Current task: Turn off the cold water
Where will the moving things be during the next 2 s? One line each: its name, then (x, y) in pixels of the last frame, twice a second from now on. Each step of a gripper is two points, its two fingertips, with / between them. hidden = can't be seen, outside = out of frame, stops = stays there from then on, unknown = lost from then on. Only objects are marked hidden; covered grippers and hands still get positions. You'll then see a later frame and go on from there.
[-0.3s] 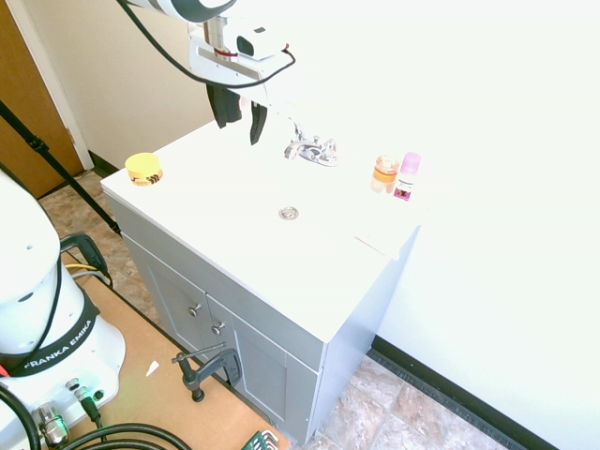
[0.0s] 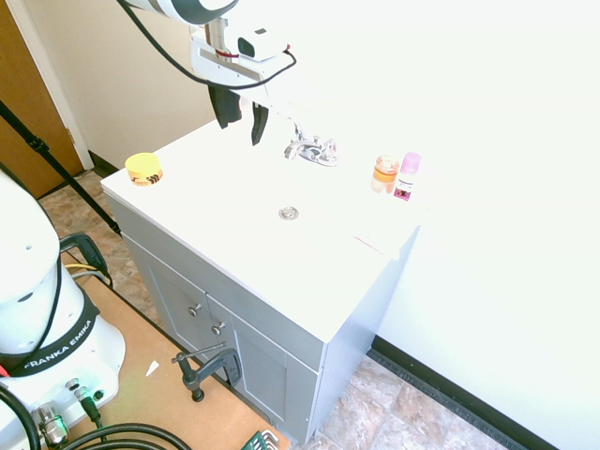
robot gripper: (223, 128)/(254, 145) (286, 129)/(313, 147) (307, 137)/(333, 153) (325, 145)/(350, 160) (337, 151)/(362, 165)

